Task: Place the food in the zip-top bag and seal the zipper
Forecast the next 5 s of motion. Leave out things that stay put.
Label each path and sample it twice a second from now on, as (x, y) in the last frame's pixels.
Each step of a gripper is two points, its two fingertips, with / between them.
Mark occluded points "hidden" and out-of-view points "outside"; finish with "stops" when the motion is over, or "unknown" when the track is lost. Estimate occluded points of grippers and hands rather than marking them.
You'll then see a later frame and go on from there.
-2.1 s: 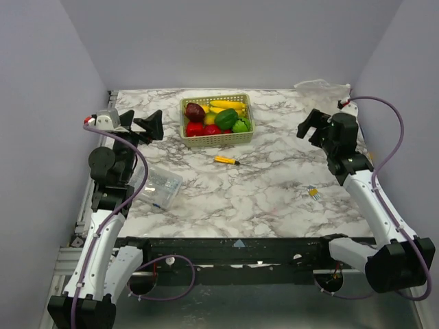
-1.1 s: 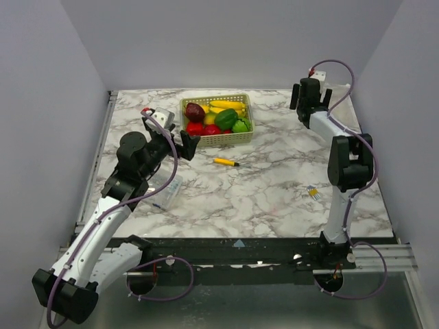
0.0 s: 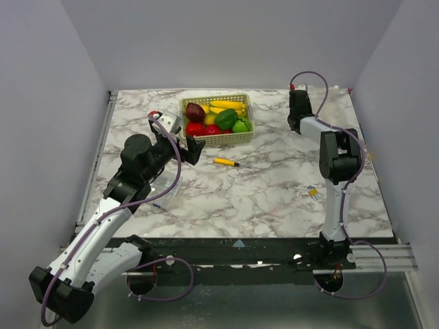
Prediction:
clear zip-top bag: (327, 106) (295, 126) (293, 130) (293, 130) (292, 130) (292, 130) (292, 130) (294, 129) (298, 130) (292, 130) (290, 132)
robot's left gripper: (182, 128)/(206, 141) (189, 131)/(212, 144) (191, 134)/(213, 148) (199, 141)/(220, 157) (200, 141)/(221, 158) (201, 142)/(222, 157) (201, 142)/(222, 157) (200, 141)/(221, 156) (203, 142)/(225, 150) (211, 126)/(232, 127) (215, 108)/(235, 118)
robot's right gripper: (309, 118)/(309, 118) (303, 146)/(305, 145) (301, 136)/(318, 140) (283, 110)/(299, 119) (278, 114)/(294, 119) (279, 119)/(293, 121) (285, 122)/(286, 122) (296, 124)/(296, 124) (297, 135)/(297, 135) (290, 130)/(290, 130) (287, 131)/(287, 131)

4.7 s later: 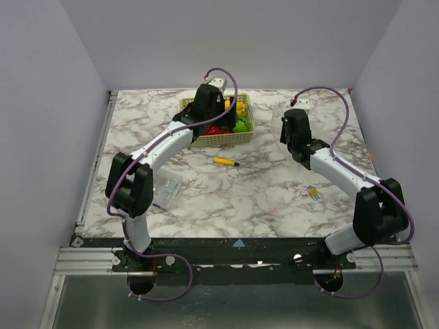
clear zip-top bag: (291, 132) (289, 133) (289, 136) (289, 139) (288, 141) (286, 145) (285, 147) (283, 141) (281, 141) (278, 145) (272, 144)
green bell pepper: (226, 119) (226, 119) (226, 120) (228, 118) (240, 106) (261, 107) (276, 114) (274, 121) (269, 130) (274, 149) (269, 157)
robot's left gripper: (215, 116)/(236, 118) (218, 109)/(236, 121) (223, 110)/(238, 120) (225, 114)/(233, 120) (234, 91)/(245, 95) (258, 108)/(263, 107) (270, 110)/(273, 108) (271, 113)/(276, 112) (262, 126)/(270, 126) (262, 128)/(276, 129) (253, 113)/(269, 116)
robot's right gripper: (288, 130)/(288, 130) (286, 132)/(286, 132) (288, 135)/(288, 135) (289, 140)/(289, 140) (288, 137)/(288, 137) (289, 133)/(289, 133) (287, 134)/(287, 134) (289, 132)/(289, 132) (288, 131)/(288, 131) (285, 131)/(285, 131) (284, 131)/(284, 131)

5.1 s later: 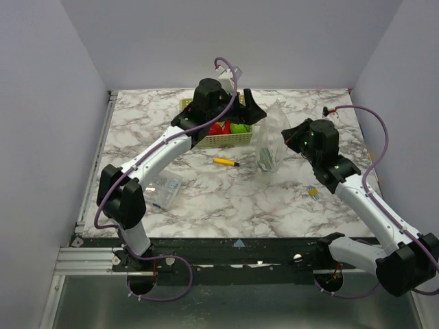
green bell pepper: (268, 158) (275, 159) (275, 160) (274, 161) (274, 161) (274, 161) (274, 161) (274, 161) (277, 161) (279, 164) (279, 165)
small green toy watermelon: (240, 127) (240, 127) (240, 127) (240, 127) (240, 127) (239, 127) (253, 106) (271, 109) (279, 117) (281, 134) (282, 145)
robot's left gripper: (250, 110)/(265, 113) (222, 100)/(237, 98) (232, 113)/(249, 112) (229, 122)/(246, 120) (230, 129)/(246, 124) (230, 133)/(245, 128) (239, 110)/(253, 106) (263, 112)/(273, 113) (267, 117)/(278, 117) (263, 118)/(280, 120) (258, 112)/(275, 114)

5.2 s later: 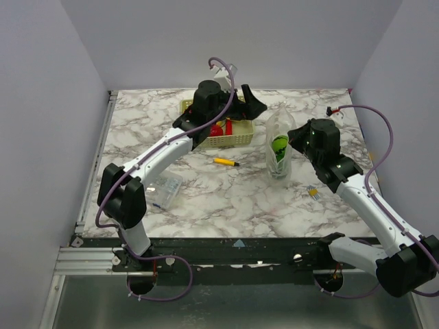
clear zip-top bag: (279, 145) (279, 145) (280, 145) (279, 145) (279, 145) (279, 145) (278, 144) (277, 147) (274, 151) stops
small green toy watermelon: (281, 145) (281, 145) (282, 147) (281, 147) (281, 146) (281, 146) (279, 142) (275, 144) (271, 148) stops
dark red apple: hidden (196, 114) (196, 114) (197, 114) (197, 114) (198, 114) (220, 115) (246, 120) (263, 128) (258, 140) (264, 150)
robot's left gripper: (248, 105)/(265, 106) (195, 96)/(213, 85) (179, 120)/(191, 103) (183, 121)/(193, 103) (189, 122)/(196, 105) (189, 120)/(196, 107) (209, 118)/(221, 108) (252, 118)/(258, 116) (258, 127)/(267, 124) (245, 142)/(258, 140) (255, 148)/(269, 145)
robot's right gripper: (291, 132)/(291, 132) (290, 132)/(290, 132) (289, 133)/(289, 133) (288, 134)/(288, 134) (287, 135)/(287, 135) (287, 135)/(287, 135) (284, 128)/(284, 128) (272, 135)/(272, 135) (273, 132)/(273, 132) stops

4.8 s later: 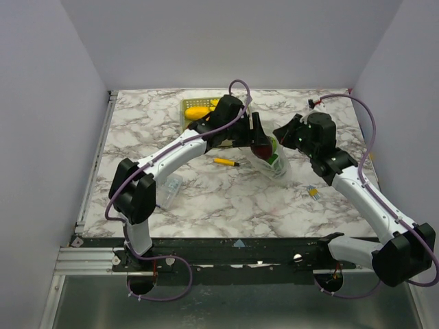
green bell pepper: (276, 165) (285, 168) (288, 168) (286, 167) (284, 166) stops
dark red apple: (261, 148) (269, 154) (272, 157) stops
round red tomato: hidden hidden hidden hidden hidden (213, 132) (213, 132) (214, 131) (215, 131) (216, 130) (224, 122)
robot's left gripper: (254, 144)/(268, 142) (254, 151)/(272, 148) (252, 151)/(268, 149) (239, 130)/(253, 131) (210, 109)/(227, 101) (200, 121)/(219, 120) (201, 128)/(219, 128) (205, 129)/(221, 129) (207, 131)/(222, 130) (209, 132)/(222, 131) (211, 120)/(224, 119)

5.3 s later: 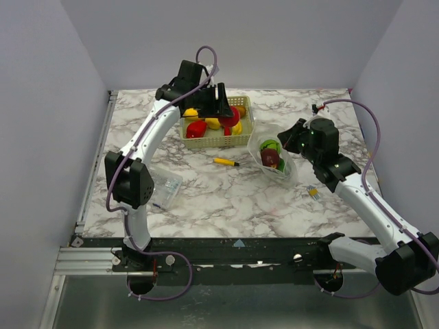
round red tomato: (229, 117) (246, 130) (263, 143) (268, 152) (273, 159) (281, 169) (283, 172) stops
robot's left gripper: (220, 116)/(233, 115) (245, 140)/(254, 139) (253, 142)/(264, 142) (258, 150)/(271, 150) (262, 154)/(276, 153) (249, 147)/(263, 146) (209, 129)/(225, 122) (190, 124)/(207, 113) (187, 133)/(204, 120) (189, 136)/(203, 122) (190, 137)/(199, 126)

